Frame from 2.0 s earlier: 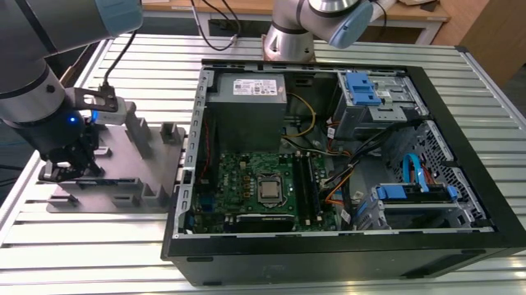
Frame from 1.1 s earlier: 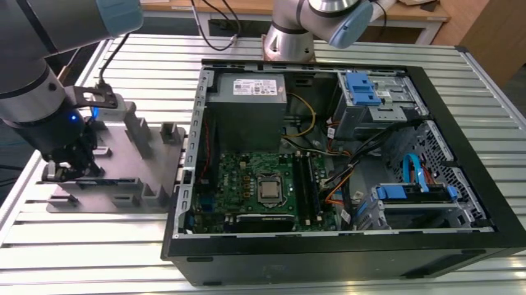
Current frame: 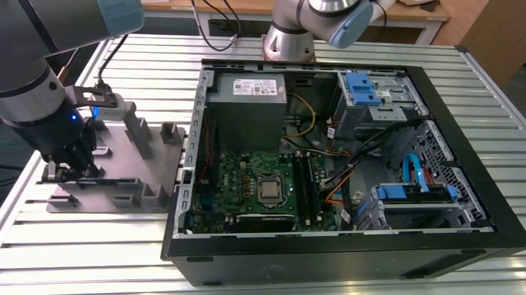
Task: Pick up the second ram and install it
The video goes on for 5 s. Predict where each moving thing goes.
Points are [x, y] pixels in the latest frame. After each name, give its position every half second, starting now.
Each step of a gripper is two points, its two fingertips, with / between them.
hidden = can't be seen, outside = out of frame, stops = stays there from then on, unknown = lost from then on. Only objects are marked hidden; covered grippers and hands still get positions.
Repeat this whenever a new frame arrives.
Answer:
gripper: [93, 176]/[93, 176] [94, 173]/[92, 179] [95, 172]/[91, 181] [97, 174]/[94, 182] [99, 176]/[96, 184] [100, 177]/[98, 186] [102, 179]/[99, 187] stops

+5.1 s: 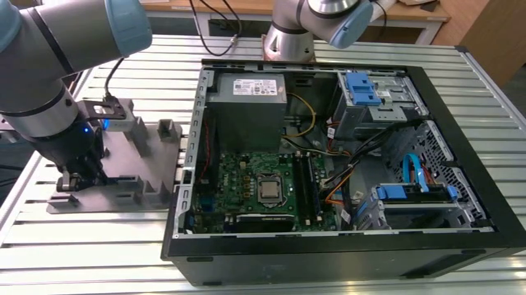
RAM stick: [99, 182] [99, 182] [96, 180] [92, 177] [89, 173] [87, 170] [85, 167] [82, 165] [80, 162] [78, 159] [76, 157]
gripper: [101, 183]/[101, 183] [101, 183]/[101, 183] [101, 182]/[101, 183] [98, 179]/[98, 179] [94, 174]/[94, 175] [92, 171]/[91, 172] [89, 169]/[89, 169] [87, 166]/[87, 166] [85, 164]/[85, 164] [83, 162]/[83, 162] [81, 159]/[81, 160]

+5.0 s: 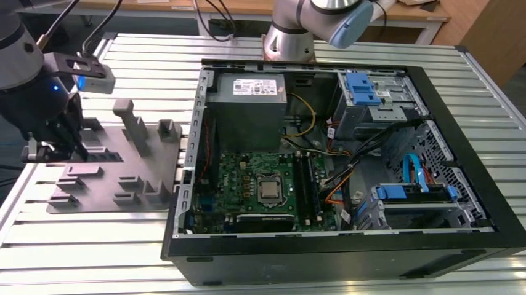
RAM stick: [76, 157] [73, 154] [71, 152] [69, 150] [66, 147] [64, 144] [61, 141] [58, 137] [54, 133] [51, 129] [48, 125]
gripper: [81, 159]/[81, 160] [79, 157]/[79, 157] [77, 154]/[77, 155] [75, 152]/[75, 152] [73, 149]/[73, 149] [70, 145]/[70, 146] [68, 143]/[67, 143] [65, 139]/[65, 140] [62, 136]/[61, 136] [59, 132]/[58, 132] [56, 128]/[55, 129]

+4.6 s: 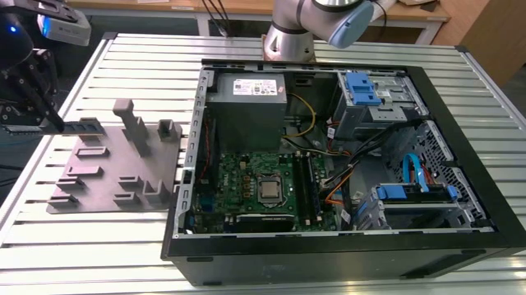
RAM stick: [50, 128] [48, 125] [46, 122] [42, 117] [36, 110] [31, 104] [27, 100] [30, 99] [35, 99] [45, 99] [58, 99]
gripper: [58, 131]/[58, 131] [55, 127]/[55, 128] [52, 124]/[52, 124] [49, 120]/[49, 121] [43, 113]/[43, 114] [37, 106]/[37, 106] [34, 102]/[34, 103] [34, 102]/[34, 102] [38, 102]/[38, 103] [54, 102]/[54, 103] [67, 102]/[66, 103]

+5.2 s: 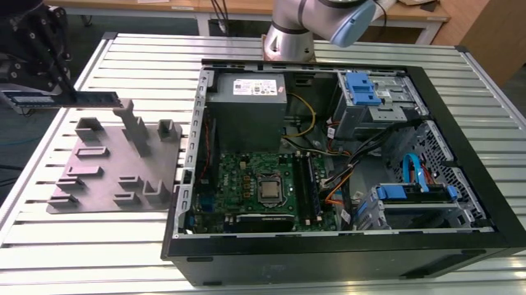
RAM stick: [62, 99] [71, 100] [80, 100] [91, 100] [102, 100] [113, 100] [126, 100] [139, 100] [152, 100] [166, 100] [180, 101]
gripper: [71, 102]/[71, 103] [80, 103]/[80, 103] [88, 103]/[88, 103] [98, 103]/[98, 103] [109, 103]/[109, 104] [120, 103]/[120, 104] [131, 103]/[131, 104] [144, 103]/[144, 104] [158, 104]/[158, 104] [172, 104]/[172, 104] [185, 104]/[185, 105]

